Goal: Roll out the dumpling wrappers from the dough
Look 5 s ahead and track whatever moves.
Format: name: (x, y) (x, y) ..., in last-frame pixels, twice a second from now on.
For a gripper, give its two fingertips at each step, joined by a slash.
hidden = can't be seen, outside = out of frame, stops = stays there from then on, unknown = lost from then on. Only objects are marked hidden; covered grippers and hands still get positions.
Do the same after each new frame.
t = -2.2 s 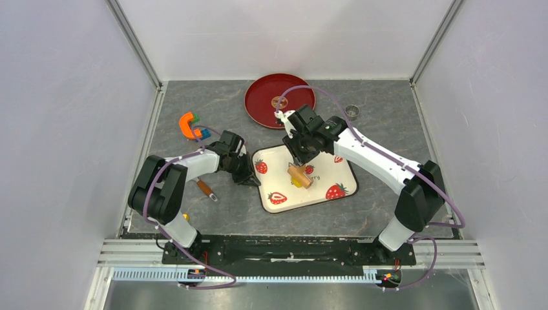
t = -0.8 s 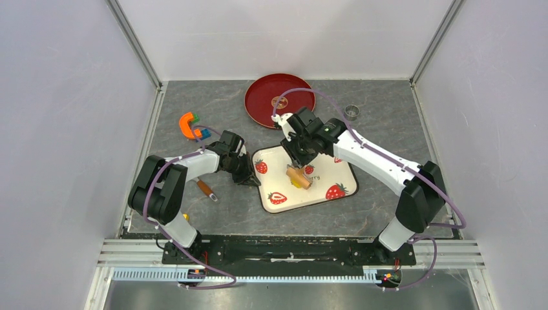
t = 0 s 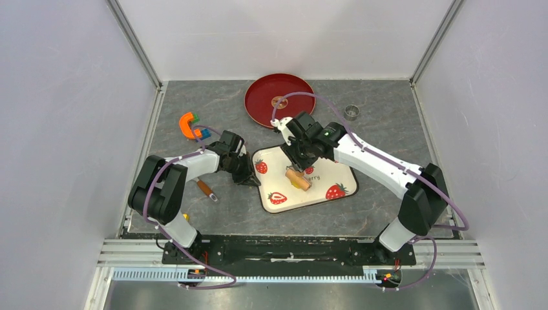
wooden dough roller: (299, 176) (299, 176) (299, 176) (298, 176) (297, 177) (297, 177) (297, 178) (296, 178) (303, 176) (306, 171) (311, 174)
robot's left gripper: (259, 184)/(259, 184) (259, 184)/(259, 184) (259, 184)/(259, 184) (259, 184)/(259, 184) (259, 184)/(259, 184) (259, 184)/(259, 184) (259, 184)/(259, 184) (259, 184)/(259, 184) (259, 184)/(259, 184) (258, 184)/(258, 184) (246, 182)/(254, 181)
robot's right gripper: (296, 169)/(301, 164) (296, 171)/(301, 166) (297, 173)/(302, 168) (294, 171)/(299, 166) (289, 169)/(294, 164) (291, 171)/(296, 166) (291, 173)/(296, 168) (290, 172)/(294, 167) (303, 166)/(308, 163) (309, 159)/(314, 157) (314, 164)/(320, 163)

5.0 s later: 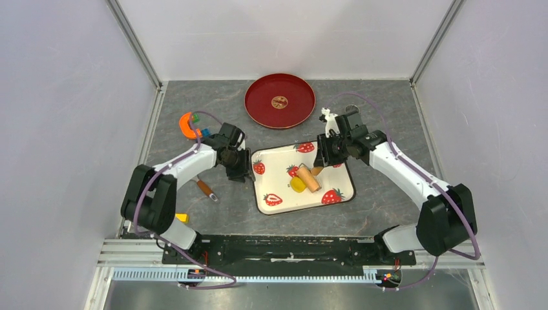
wooden dough roller: (312, 175) (313, 174) (313, 174) (306, 182) (303, 183) (301, 184) (301, 185) (302, 183) (304, 177) (299, 178) (299, 178)
robot's left gripper: (246, 181)/(255, 179) (257, 177)/(266, 177) (249, 187)/(255, 185) stops
robot's right gripper: (314, 164)/(320, 163) (318, 161)/(324, 161) (316, 163)/(321, 161) (307, 171)/(312, 168) (302, 170)/(307, 166) (300, 171)/(305, 167) (300, 173)/(305, 170) (298, 171)/(304, 167) (302, 163)/(307, 159) stops

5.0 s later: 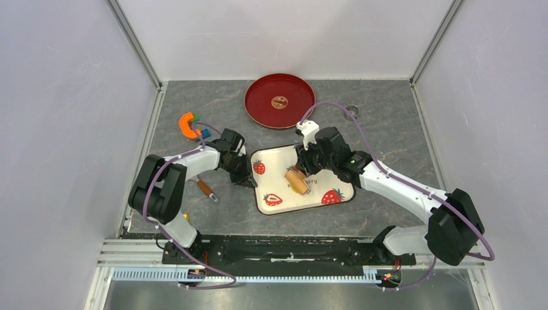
wooden dough roller: (299, 178) (321, 170) (327, 169) (311, 172) (303, 172) (300, 177) (299, 179) (299, 179) (299, 179) (296, 182) (291, 188)
robot's right gripper: (298, 165)/(304, 161) (307, 157)/(313, 153) (316, 154)/(322, 150) (304, 156)/(309, 152) (298, 161)/(303, 157) (296, 164)/(301, 160) (295, 165)/(301, 161) (294, 165)/(299, 161) (292, 167)/(297, 162) (291, 169)/(296, 164) (286, 176)/(290, 172)

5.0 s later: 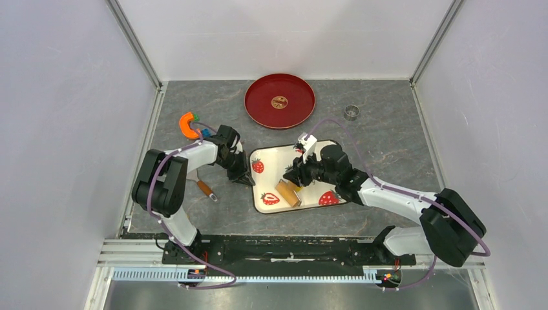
wooden dough roller: (291, 188) (288, 186) (287, 176) (286, 165) (293, 166) (295, 172) (293, 172) (289, 170) stops
yellow dough: (296, 184) (296, 183) (296, 182) (295, 182) (295, 183) (294, 182) (290, 181) (286, 180) (285, 179) stops
strawberry-print tray: (300, 176) (300, 176) (300, 176) (300, 176) (300, 176) (299, 176) (295, 174) (291, 173) (290, 173) stops
robot's left gripper: (253, 183)/(253, 183) (249, 178)/(252, 177) (255, 155)/(261, 152) (283, 162)/(289, 159) (249, 172)/(254, 168) (252, 184)/(253, 184) (247, 182)/(247, 182) (244, 183)/(244, 183) (243, 183)/(243, 183) stops
robot's right gripper: (285, 178)/(289, 173) (280, 174)/(284, 170) (287, 155)/(293, 153) (286, 141)/(292, 140) (293, 146)/(298, 143) (295, 158)/(300, 155) (289, 157)/(294, 154) (287, 154)/(292, 151) (284, 155)/(290, 151) (283, 150)/(289, 146) (280, 152)/(286, 148)

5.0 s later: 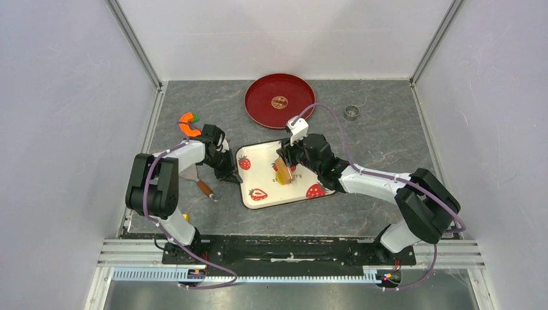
wooden dough roller: (285, 168) (280, 167) (276, 167) (274, 167) (272, 167) (279, 166) (291, 165) (297, 167) (295, 169) (294, 172) (292, 174)
yellow dough: (283, 176) (278, 175) (274, 174) (272, 174) (270, 173) (277, 169) (287, 168) (290, 171) (288, 174) stops
strawberry-print tray: (287, 171) (282, 171) (277, 171) (273, 171) (269, 171) stops
robot's left gripper: (239, 181)/(239, 181) (233, 180)/(233, 180) (233, 180)/(233, 180) (227, 180)/(227, 180) (221, 180)/(221, 180) stops
robot's right gripper: (280, 152)/(286, 148) (277, 151)/(282, 147) (272, 150)/(278, 146) (271, 151)/(276, 147) (269, 151)/(274, 147) (274, 150)/(280, 146) (282, 150)/(288, 146) (290, 149)/(295, 145) (280, 156)/(285, 151) (288, 160)/(293, 156) (279, 159)/(284, 155)

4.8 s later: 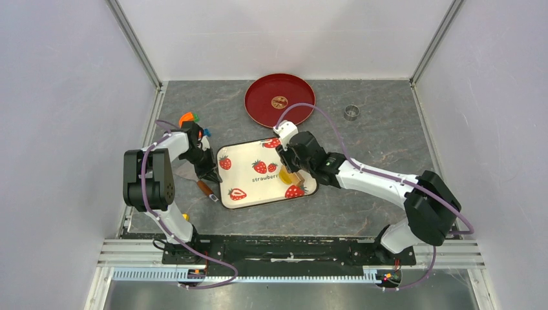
robot's right gripper: (282, 159)/(288, 155) (281, 162)/(287, 157) (283, 163)/(287, 159) (279, 162)/(284, 158) (281, 167)/(286, 164) (279, 171)/(284, 169) (280, 182)/(285, 178) (278, 155)/(283, 152) (281, 160)/(286, 157) (286, 162)/(291, 160) (290, 164)/(295, 163)

